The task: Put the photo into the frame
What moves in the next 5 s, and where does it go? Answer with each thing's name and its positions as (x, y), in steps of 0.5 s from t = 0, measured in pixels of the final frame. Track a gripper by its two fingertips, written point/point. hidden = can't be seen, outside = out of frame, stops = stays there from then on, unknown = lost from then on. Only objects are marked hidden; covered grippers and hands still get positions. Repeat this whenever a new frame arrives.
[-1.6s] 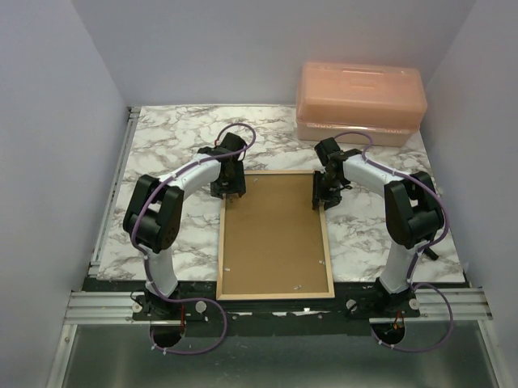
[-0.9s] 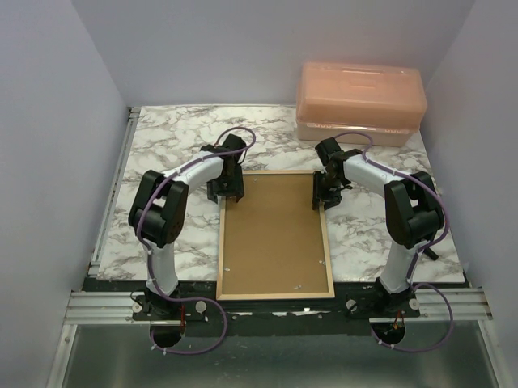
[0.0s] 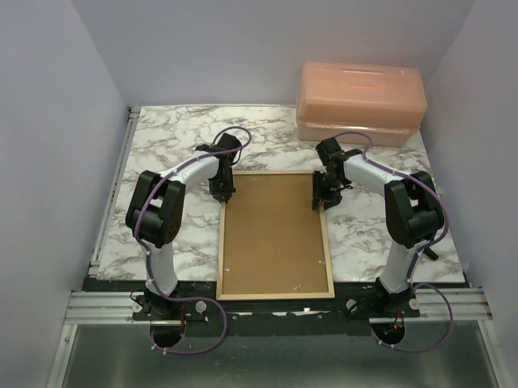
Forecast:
blue wooden picture frame: (274, 230) (278, 225) (283, 221) (288, 221) (287, 218) (282, 217) (273, 209) (271, 203) (274, 203) (281, 208) (285, 216)
robot's left gripper: (223, 201)/(226, 201) (216, 224)/(230, 220) (236, 253)/(250, 248) (242, 251)/(260, 244) (248, 210)/(266, 205) (231, 195)/(248, 187) (201, 193)/(219, 183) (193, 204)/(210, 194) (200, 213)/(218, 204) (213, 231)/(232, 227) (214, 235)/(235, 229)
robot's right gripper: (313, 208)/(323, 209) (300, 197)/(310, 198) (274, 171)/(289, 172) (284, 170)/(309, 171) (330, 214)/(352, 221) (336, 233)/(353, 241) (337, 221)/(338, 221) (328, 201)/(349, 203) (319, 199)/(341, 207) (325, 195)/(346, 204) (325, 195)/(347, 203)

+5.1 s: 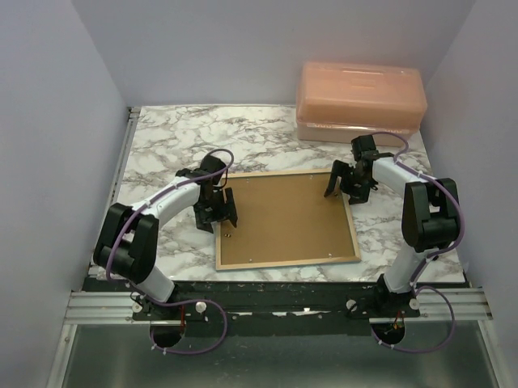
blue wooden picture frame: (285, 216) (285, 217) (286, 220) (287, 221) (287, 221) (283, 218) (277, 213) (275, 212) (275, 212) (270, 212) (256, 212)
robot's left gripper: (214, 231)/(235, 225) (218, 230)/(231, 227) (216, 239)/(233, 236) (215, 248)/(232, 244) (222, 247)/(225, 247) (219, 248)/(235, 245) (209, 224)/(226, 218) (204, 223)/(222, 219) (202, 227)/(220, 223) (198, 215)/(217, 213) (218, 203)/(240, 207)
robot's right gripper: (325, 195)/(347, 203) (325, 195)/(347, 203) (325, 196)/(347, 203) (325, 195)/(347, 203) (325, 195)/(347, 203) (324, 196)/(345, 204) (320, 196)/(341, 203) (328, 195)/(342, 199) (336, 195)/(339, 196) (326, 200)/(345, 206) (297, 205)/(316, 210)

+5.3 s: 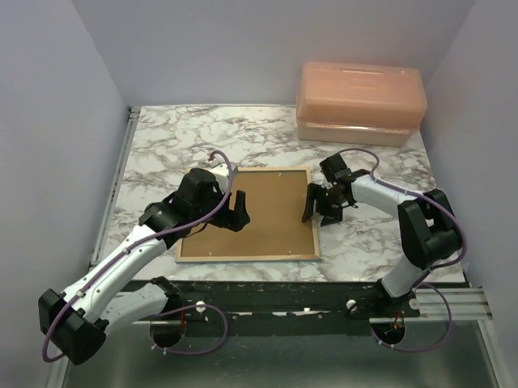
blue wooden picture frame: (248, 212) (248, 210) (247, 201) (243, 190) (239, 186) (232, 185) (222, 188) (215, 195) (211, 198) stops
robot's left gripper: (228, 211)/(249, 219) (237, 224)/(256, 237) (244, 230)/(264, 251) (230, 218)/(250, 237) (229, 214)/(241, 226) (224, 206)/(235, 217) (220, 198)/(231, 208) (216, 203)/(225, 212) (215, 201)/(223, 209) (211, 203)/(219, 211) (204, 193)/(220, 207)
robot's right gripper: (304, 220)/(322, 224) (316, 243)/(316, 243) (311, 219)/(313, 219) (309, 215)/(311, 216) (306, 212)/(308, 213) (293, 190)/(308, 193) (301, 169)/(323, 161) (292, 193)/(301, 163) (284, 205)/(284, 175) (274, 192)/(273, 176) (273, 187)/(272, 177)

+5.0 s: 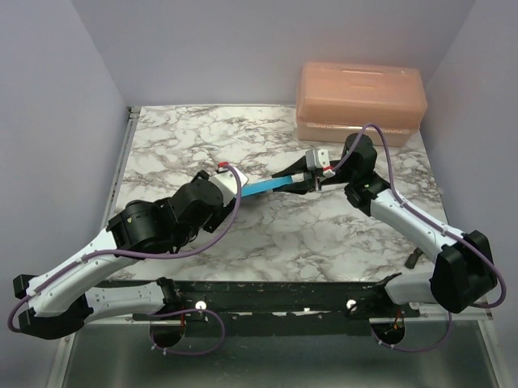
blue wooden picture frame: (207, 196) (211, 183) (234, 198) (243, 208) (249, 204) (253, 201) (253, 201) (253, 201) (255, 207) (261, 206) (262, 205)
robot's left gripper: (204, 193)/(219, 207) (207, 168)/(238, 187) (216, 175)/(245, 189) (232, 188)/(259, 197) (239, 192)/(264, 198) (235, 189)/(261, 196) (227, 189)/(254, 196) (225, 190)/(252, 198) (222, 191)/(250, 195) (192, 216)/(216, 206) (194, 227)/(214, 217)
robot's right gripper: (273, 187)/(272, 177) (278, 160)/(278, 155) (299, 162)/(300, 161) (309, 180)/(313, 183) (314, 182)/(324, 187) (323, 172)/(344, 181) (309, 201)/(331, 207) (308, 213)/(317, 213) (323, 203)/(325, 203) (320, 188)/(341, 189) (306, 205)/(326, 210)

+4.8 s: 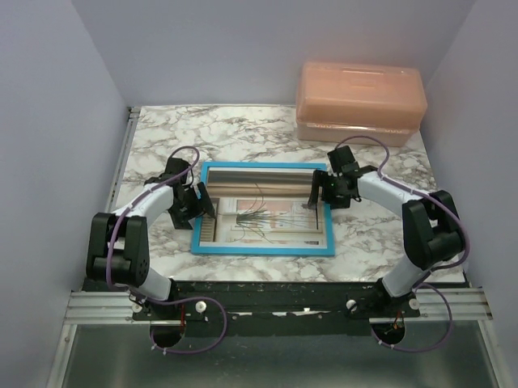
blue wooden picture frame: (264, 206) (261, 201) (268, 210) (284, 203) (289, 199) (282, 200) (276, 201) (276, 197) stops
robot's left gripper: (193, 226)/(214, 215) (199, 233)/(218, 226) (232, 274)/(252, 270) (251, 267)/(272, 261) (259, 259)/(282, 252) (238, 220)/(265, 219) (218, 211)/(243, 204) (207, 227)/(230, 217) (214, 226)/(236, 216) (206, 193)/(229, 189) (183, 183)/(211, 184)
robot's right gripper: (309, 203)/(329, 207) (302, 187)/(321, 192) (295, 170)/(315, 174) (306, 163)/(331, 168) (322, 184)/(346, 193) (323, 222)/(338, 229) (323, 220)/(326, 221) (323, 195)/(327, 195) (315, 187)/(331, 189) (318, 171)/(341, 176) (329, 167)/(356, 171)

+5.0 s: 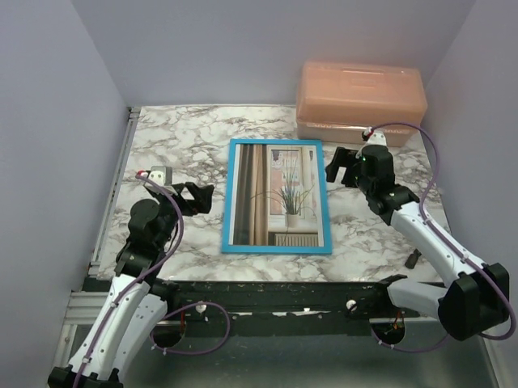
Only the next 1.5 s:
robot's left gripper: (183, 183)/(211, 184) (165, 187)/(195, 184) (156, 180)/(184, 177) (154, 176)/(183, 173)
robot's right gripper: (329, 167)/(356, 171) (351, 184)/(377, 191) (356, 182)/(381, 188) (354, 175)/(380, 180)

